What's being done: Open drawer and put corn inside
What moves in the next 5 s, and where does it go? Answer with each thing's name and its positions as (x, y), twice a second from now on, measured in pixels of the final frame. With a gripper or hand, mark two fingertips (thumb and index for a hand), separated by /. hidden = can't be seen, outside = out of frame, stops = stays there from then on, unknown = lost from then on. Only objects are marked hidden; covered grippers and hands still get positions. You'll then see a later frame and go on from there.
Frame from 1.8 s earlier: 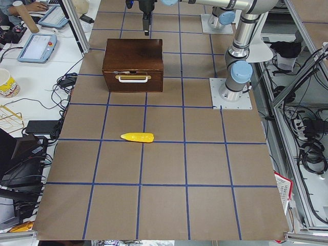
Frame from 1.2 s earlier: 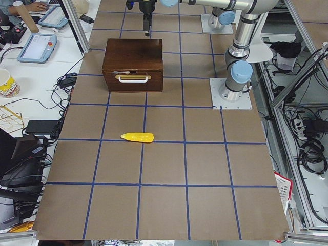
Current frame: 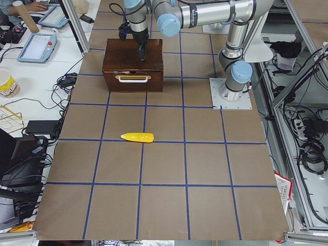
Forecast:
robot's left gripper: (144, 63)/(146, 51) (137, 80)/(139, 67) (135, 90)/(136, 76) (134, 91)/(135, 77) (134, 92)/(134, 78) (134, 93)/(134, 79) (135, 94)/(135, 80) (135, 95)/(135, 81) (135, 95)/(135, 81) (134, 96)/(134, 82) (132, 97)/(132, 83)

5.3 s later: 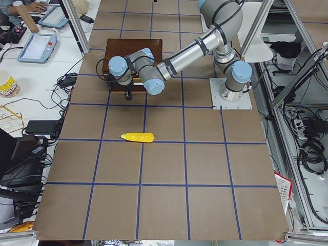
wooden drawer with white handle: (133, 80) (133, 81) (133, 83) (133, 84) (133, 85) stops
human hand: (43, 11)/(46, 8) (42, 9)/(46, 6) (42, 6)/(46, 4) (41, 4)/(47, 2) (45, 4)/(51, 2) (48, 4)/(55, 2) (50, 4)/(57, 2) (50, 4)/(57, 2) (47, 6)/(53, 4) (44, 10)/(48, 8) (43, 11)/(47, 8)
robot's left gripper: (131, 98)/(131, 84) (131, 101)/(131, 87) (132, 105)/(131, 91) (132, 108)/(131, 93) (132, 111)/(131, 97) (133, 112)/(132, 98) (133, 113)/(132, 99) (133, 113)/(132, 98) (132, 110)/(131, 95) (133, 108)/(132, 93) (133, 114)/(133, 99)

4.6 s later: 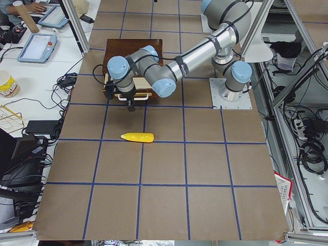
yellow corn cob: (138, 137) (138, 137) (138, 137) (138, 137) (138, 137) (138, 137) (137, 137) (136, 137) (133, 118) (130, 98) (127, 77)
robot's left gripper: (134, 110)/(133, 95) (133, 117)/(133, 102) (132, 128)/(135, 114) (138, 140)/(141, 126) (141, 145)/(145, 132) (141, 145)/(145, 133) (142, 142)/(143, 137) (138, 139)/(140, 135) (134, 128)/(135, 124) (133, 104)/(134, 101) (133, 81)/(134, 78)

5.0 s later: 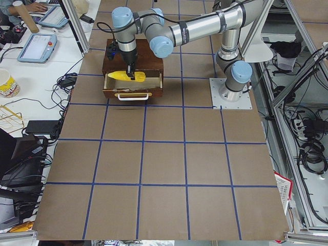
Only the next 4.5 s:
yellow corn cob: (127, 76) (128, 72) (128, 73) (129, 76) (131, 81) (134, 86) stops
robot's left gripper: (133, 81)/(134, 77) (134, 75)/(135, 72) (135, 79)/(135, 75) (134, 81)/(135, 75) (133, 80)/(135, 68) (135, 71)/(137, 59) (141, 50)/(143, 39) (153, 34)/(156, 24) (154, 33)/(157, 23) (150, 37)/(152, 26)

